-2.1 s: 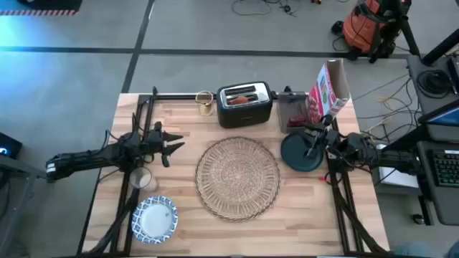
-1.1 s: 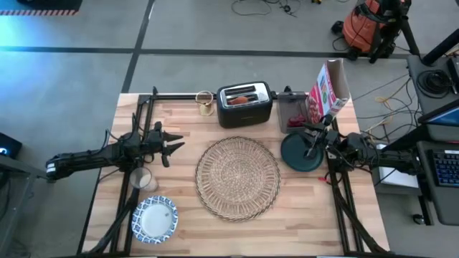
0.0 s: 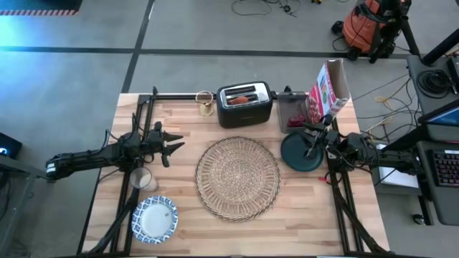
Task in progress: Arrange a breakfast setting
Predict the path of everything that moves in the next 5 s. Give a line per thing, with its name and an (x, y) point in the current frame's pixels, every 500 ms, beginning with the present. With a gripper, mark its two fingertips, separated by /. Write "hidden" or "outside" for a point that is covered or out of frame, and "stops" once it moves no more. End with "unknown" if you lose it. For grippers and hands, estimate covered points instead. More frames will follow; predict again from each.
robot's right gripper: (292, 132)/(295, 126) (292, 132)/(295, 126) (292, 132)/(295, 126) (292, 132)/(295, 126) (292, 132)/(295, 126) (292, 131)/(295, 126) (295, 128)/(298, 123) (293, 131)/(295, 125) (286, 124)/(290, 119) (292, 129)/(296, 124) (285, 138)/(287, 135)

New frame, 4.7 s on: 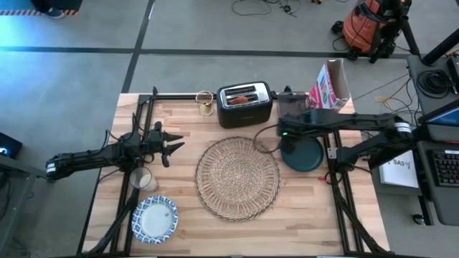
clear container with red food: (293, 113) (293, 113) (293, 113) (293, 113) (293, 113) (294, 111) (295, 111) (297, 114) (298, 129) (299, 152) (307, 183)
robot's right gripper: (288, 136)/(292, 131) (284, 136)/(286, 133) (285, 130)/(289, 123) (285, 129)/(288, 122) (284, 130)/(287, 125) (286, 128)/(286, 128) (288, 129)/(288, 129) (290, 130)/(290, 130) (286, 143)/(286, 143) (288, 172)/(288, 172) (300, 210)/(300, 210)

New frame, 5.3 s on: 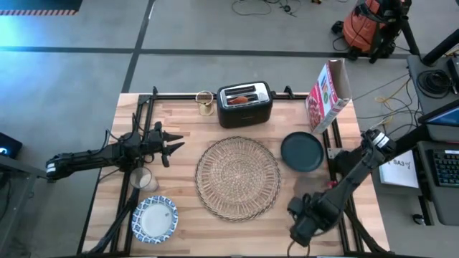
clear container with red food: (312, 202) (316, 221) (320, 230) stops
robot's right gripper: (307, 225)/(307, 225) (313, 252)/(313, 252) outside outside (308, 257)/(313, 253) (287, 226)/(290, 222) (285, 185)/(288, 180) (291, 176)/(296, 169) (291, 171)/(296, 165) (290, 169)/(292, 167) (287, 173)/(287, 173)

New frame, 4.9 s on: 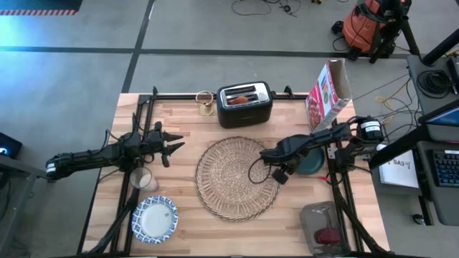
dark teal plate: (303, 154) (275, 167) (250, 170) (237, 176) (237, 182) (237, 185) (238, 185) (238, 185) (238, 185) (243, 183) (251, 179)
round woven placemat: (237, 178) (236, 180) (224, 184) (217, 186) (217, 186) (217, 186) (217, 186) (217, 186) (217, 186) (220, 185) (228, 183)
robot's right gripper: (290, 171)/(290, 171) (269, 184)/(269, 184) (256, 191)/(256, 191) (242, 197)/(242, 197) (244, 204)/(244, 203) (236, 207)/(236, 202) (214, 189)/(214, 184) (206, 193)/(206, 189) (205, 200)/(204, 197) (213, 198)/(212, 195) (224, 196)/(224, 193)

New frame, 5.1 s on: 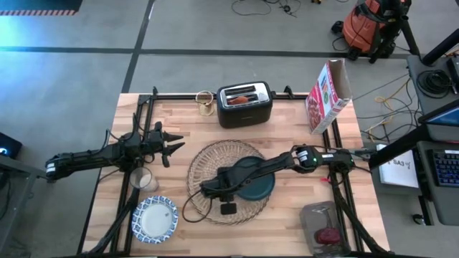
dark teal plate: (252, 178) (261, 177) (270, 176) stops
round woven placemat: (229, 182) (238, 180) (247, 178) stops
robot's left gripper: (183, 138)/(185, 142) (183, 138)/(185, 142) (183, 138)/(185, 142) (183, 138)/(185, 142) (183, 138)/(185, 142) (183, 137)/(185, 142) (182, 132)/(183, 137) (172, 118)/(174, 123) (179, 118)/(181, 122) (182, 130)/(185, 133) (173, 150)/(177, 153)
robot's right gripper: (226, 195)/(226, 192) (241, 192)/(241, 189) (242, 189)/(242, 186) (245, 186)/(245, 183) (269, 192)/(268, 189) (273, 190)/(272, 187) (271, 178)/(270, 175) (269, 172)/(268, 169) (268, 172)/(268, 169) (268, 172)/(268, 169) (276, 168)/(275, 165)

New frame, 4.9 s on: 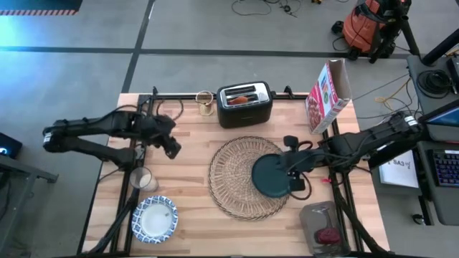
robot's left gripper: (176, 142)/(179, 145) (156, 167)/(160, 170) (150, 178)/(155, 182) (146, 177)/(150, 180) (149, 180)/(154, 183) (148, 179)/(153, 182) (149, 180)/(152, 182) (151, 181)/(151, 181) (158, 182)/(158, 182) (186, 171)/(186, 171) (218, 155)/(218, 155)
robot's right gripper: (275, 169)/(274, 165) (279, 169)/(279, 166) (280, 169)/(280, 166) (280, 169)/(280, 166) (280, 169)/(280, 166) (280, 169)/(280, 166) (280, 169)/(280, 166) (280, 169)/(280, 166) (280, 169)/(280, 166) (283, 169)/(283, 166) (286, 172)/(286, 169)

